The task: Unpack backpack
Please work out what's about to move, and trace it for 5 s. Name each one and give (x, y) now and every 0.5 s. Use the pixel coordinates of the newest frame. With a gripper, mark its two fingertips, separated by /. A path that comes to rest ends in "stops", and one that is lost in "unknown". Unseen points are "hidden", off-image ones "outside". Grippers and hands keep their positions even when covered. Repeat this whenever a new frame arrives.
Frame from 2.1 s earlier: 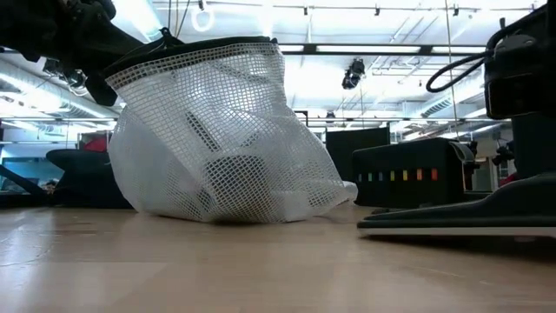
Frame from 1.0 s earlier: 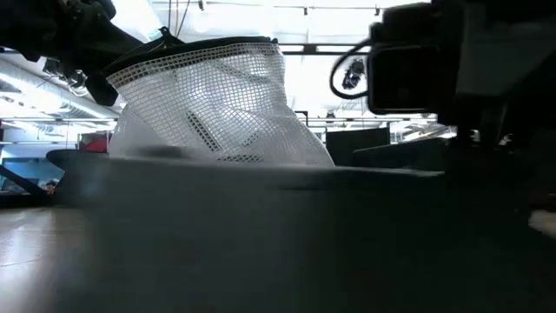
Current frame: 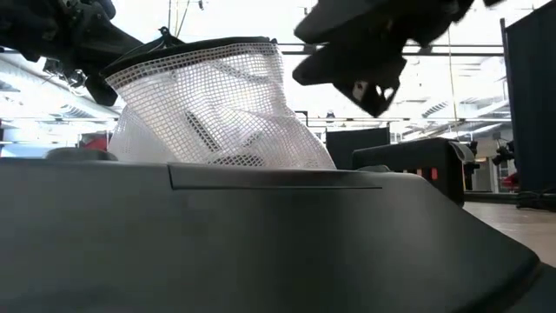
black and silver desk calculator: (252, 239) (252, 239) (421, 237) (423, 219) stops
robot's left gripper: (158, 59)/(158, 59) (158, 59)/(158, 59) (158, 59)/(158, 59) (158, 59)/(158, 59) (158, 59)/(158, 59) (158, 59)/(158, 59) (158, 59)/(158, 59) (166, 58)/(165, 49) outside outside outside
robot's right gripper: (302, 42)/(298, 73) (230, 109)/(230, 137) (404, 205)/(390, 205) (411, 92)/(402, 96) (440, 112)/(431, 112) (415, 90)/(409, 90) (443, 71)/(434, 74) (441, 57)/(432, 63) (465, 54)/(453, 59) (502, 99)/(496, 98) (494, 183)/(493, 183)

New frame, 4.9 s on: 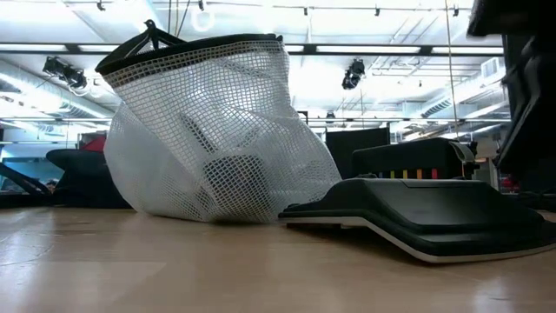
white mesh zipper bag: (218, 133) (218, 133) (218, 133) (218, 133) (218, 133) (218, 133) (218, 133) (218, 133) (218, 133) (219, 133) (207, 132)
black and silver desk calculator: (423, 219) (423, 219) (421, 220) (413, 198) (408, 185) hidden hidden (211, 2) (208, 4) (230, 23) (221, 53)
robot's left gripper: outside (344, 55)/(309, 125) (364, 127)/(324, 194) (394, 163)/(358, 236) (420, 160)/(413, 190) outside outside outside outside (262, 15)/(261, 8) (237, 55)/(234, 52)
robot's right gripper: (505, 171)/(505, 171) (468, 226)/(468, 226) (464, 225)/(464, 225) (453, 213)/(453, 213) (449, 186)/(449, 186) (430, 195)/(430, 195) (420, 169)/(420, 169) (423, 130)/(423, 130) (429, 125)/(428, 125) (432, 127)/(432, 127) (441, 127)/(440, 127)

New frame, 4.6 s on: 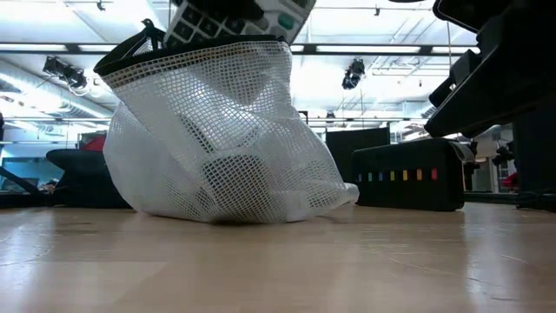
white mesh zipper bag: (219, 133) (204, 131) (189, 130) (190, 134) (189, 136) (189, 136) (189, 136) (189, 136) (193, 139) (207, 142) (242, 142)
black and silver desk calculator: (236, 28) (217, 59) (197, 90) (201, 118) (201, 135) (201, 135) (201, 135) (201, 135) (206, 136) (220, 140) (248, 141)
robot's left gripper: (263, 22)/(261, 16) (229, 60)/(225, 57) (212, 84)/(207, 82) (222, 89)/(214, 85) outside outside (155, 20)/(144, 8) (144, 85)/(128, 82) (162, 74)/(146, 71) (180, 88)/(174, 88) (209, 49)/(209, 49)
robot's right gripper: (433, 128)/(433, 128) (441, 127)/(440, 127) (439, 127)/(438, 127) (435, 126)/(435, 127) (403, 102)/(403, 102) (361, 38)/(361, 38) outside outside outside outside (218, 24)/(222, 34)

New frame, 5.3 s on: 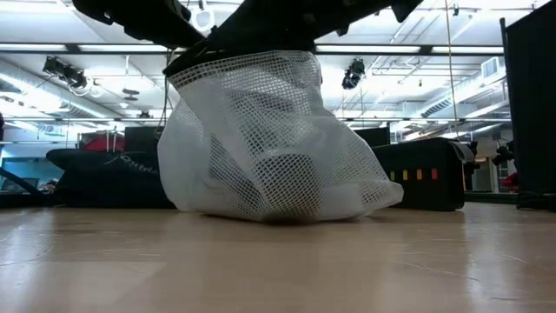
white mesh zipper bag: (267, 141) (265, 142) (261, 143) (263, 143) (275, 143) (279, 140) (284, 136) (285, 135) (285, 135) (289, 131) (299, 120)
black and silver desk calculator: (263, 140) (263, 141) (258, 141) (260, 141) (268, 145) (265, 143) (261, 140) (261, 139) (261, 139) (267, 137) (283, 125)
robot's left gripper: (211, 47)/(211, 47) (216, 49)/(216, 49) (197, 69)/(195, 69) (215, 84)/(205, 82) (228, 95)/(227, 95) (227, 63)/(227, 63) (224, 14)/(223, 13) (237, 31)/(225, 17) (259, 37)/(253, 24) (262, 27)/(262, 27) (254, 7)/(254, 7)
robot's right gripper: (207, 47)/(215, 60) (208, 54)/(212, 61) (208, 51)/(208, 51) (207, 48)/(207, 48) (205, 40)/(205, 40) (262, 40)/(262, 40) outside outside outside outside outside

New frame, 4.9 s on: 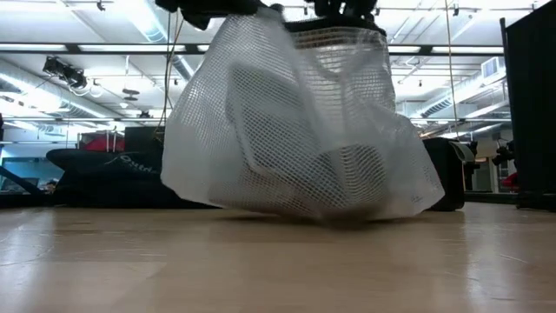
white mesh zipper bag: (297, 122) (307, 112) (305, 107) (306, 107) (299, 112) (289, 120) (289, 121) (288, 120) (287, 119) (267, 114) (248, 111)
black and silver desk calculator: (280, 126) (296, 119) (300, 110) (301, 109) (295, 117) (285, 129) (294, 128) (294, 127) (293, 126) (284, 119) (268, 114)
robot's left gripper: (257, 9)/(257, 9) (240, 18)/(240, 18) (240, 8)/(240, 8) outside (250, 10)/(250, 10) (250, 8)/(250, 8) (247, 19)/(247, 19) (248, 17)/(248, 17) (247, 13)/(247, 13) outside outside
robot's right gripper: outside outside outside outside (305, 54)/(305, 54) (309, 76)/(310, 75) outside (257, 25)/(258, 25) (279, 60)/(285, 57) (272, 60)/(288, 57) (252, 78)/(263, 78)

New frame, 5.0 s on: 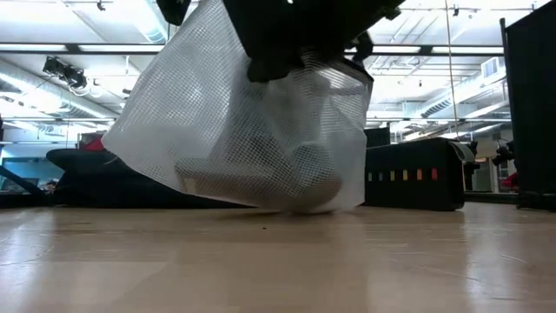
white mesh zipper bag: (248, 111) (242, 116) (323, 123) (367, 123) (371, 122) (367, 122) (366, 123) (367, 123) (365, 123) (328, 115) (310, 108)
black and silver desk calculator: (268, 114) (272, 114) (335, 116) (367, 120) (367, 123) (362, 124) (362, 124) (362, 124) (362, 128) (340, 124) (338, 124)
robot's left gripper: outside outside outside outside outside outside outside (342, 21)/outside (373, 10)/(375, 9) outside outside
robot's right gripper: (252, 78)/(263, 78) (268, 39)/(268, 39) outside outside outside outside outside outside outside outside outside

